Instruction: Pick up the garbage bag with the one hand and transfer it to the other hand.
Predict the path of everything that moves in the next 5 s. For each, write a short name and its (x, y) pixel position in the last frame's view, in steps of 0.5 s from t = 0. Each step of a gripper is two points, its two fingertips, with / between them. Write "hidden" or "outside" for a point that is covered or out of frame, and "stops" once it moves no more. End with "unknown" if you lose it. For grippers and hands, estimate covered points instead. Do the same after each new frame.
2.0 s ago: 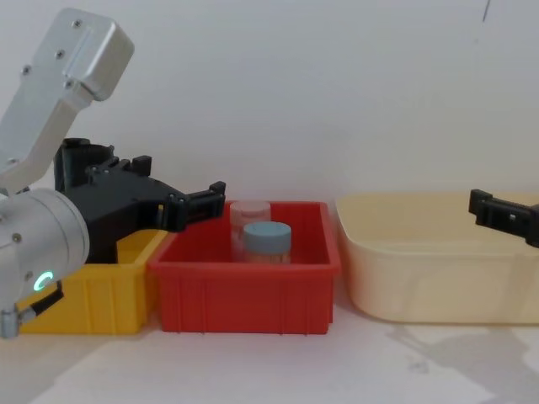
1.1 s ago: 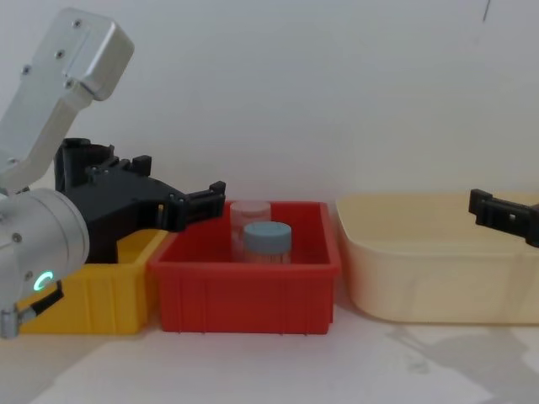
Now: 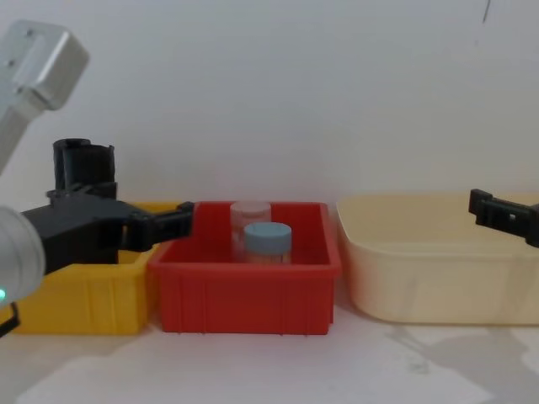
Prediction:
black garbage bag roll: (93, 225) (93, 225) (93, 225) (93, 225) (94, 224) (99, 223) (104, 217) (107, 191) (140, 140) (216, 79) (289, 63)
robot's left gripper: (124, 188)/(196, 211) (61, 188)/(134, 204) (43, 195)/(114, 208) (44, 189)/(112, 202) (55, 179)/(120, 192) (81, 186)/(139, 197) (98, 188)/(132, 196) (99, 168)/(131, 178) (135, 105)/(167, 114) (213, 46)/(245, 52) (291, 33)/(323, 37)
robot's right gripper: (473, 196)/outside (473, 196)/outside (473, 196)/outside (473, 196)/outside (473, 196)/outside (473, 196)/outside (473, 196)/outside (473, 196)/outside (473, 196)/outside (466, 194)/outside (423, 179)/(490, 166)

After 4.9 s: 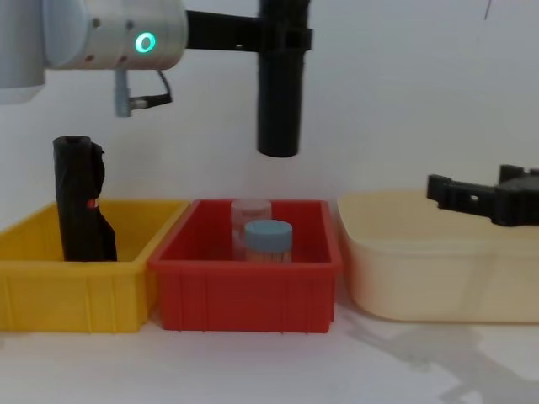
black garbage bag roll: (281, 61) (319, 68) (352, 73) (363, 74) (373, 74) (376, 76) (377, 82) (374, 81) (370, 83) (392, 96) (410, 120)
robot's left gripper: (281, 33)/(313, 37) (329, 36)/(363, 39) (351, 44)/(385, 46) (361, 49)/(396, 51) (370, 41)/(406, 42) (377, 43)/(413, 42) (380, 50)/(416, 50) (381, 53)/(417, 52) (373, 54)/(429, 53) (351, 50)/(422, 46) (306, 33)/(375, 19)
robot's right gripper: (431, 182)/(499, 169) (395, 159)/(459, 150) (373, 141)/(437, 138) (353, 141)/(415, 142) (331, 134)/(394, 135) (308, 126)/(371, 127) (296, 125)/(357, 126) (304, 125)/(340, 126) (308, 126)/(341, 126) (338, 121)/(370, 121) (379, 125)/(411, 125)

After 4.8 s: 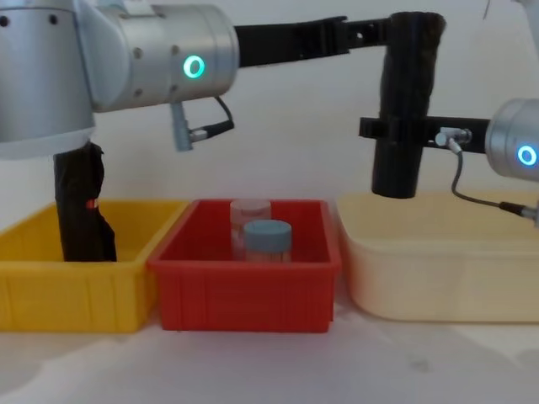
black garbage bag roll: (405, 104) (417, 143) (429, 182) (440, 221) (436, 221) stops
robot's left gripper: (327, 41)/(397, 31) (272, 33)/(340, 16) (247, 34)/(315, 16) (239, 34)/(307, 16) stops
robot's right gripper: (364, 123)/(396, 123) (406, 135)/(443, 134) (422, 130)/(483, 124) (419, 69)/(481, 58) (368, 78)/(427, 62) (296, 159)/(353, 140) (248, 201)/(307, 181) (220, 215)/(281, 198) (212, 215)/(273, 202) (223, 211)/(282, 196) (236, 219)/(292, 200)

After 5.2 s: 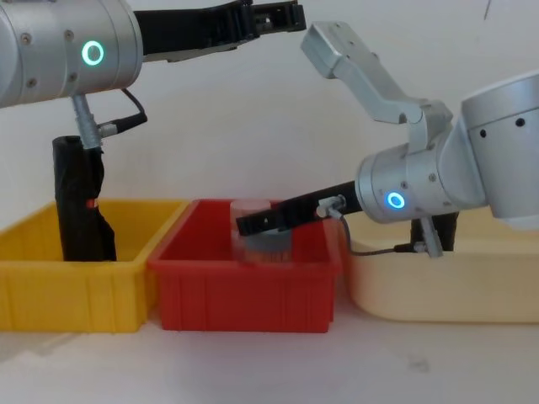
toothpick jar with blue lid: (268, 263) (268, 263) (268, 263) (279, 237) (295, 205) (338, 161) (381, 211) (417, 239) (419, 243) (413, 244) (410, 244)
robot's right gripper: (239, 224)/(294, 204) (237, 239)/(290, 220) (238, 239)/(282, 224) (247, 224)/(282, 213) (269, 179)/(305, 170) (314, 133)/(349, 125) (357, 110)/(399, 100) (366, 93)/(422, 81) (356, 80)/(416, 73) (338, 95)/(402, 91) (327, 104)/(395, 99)

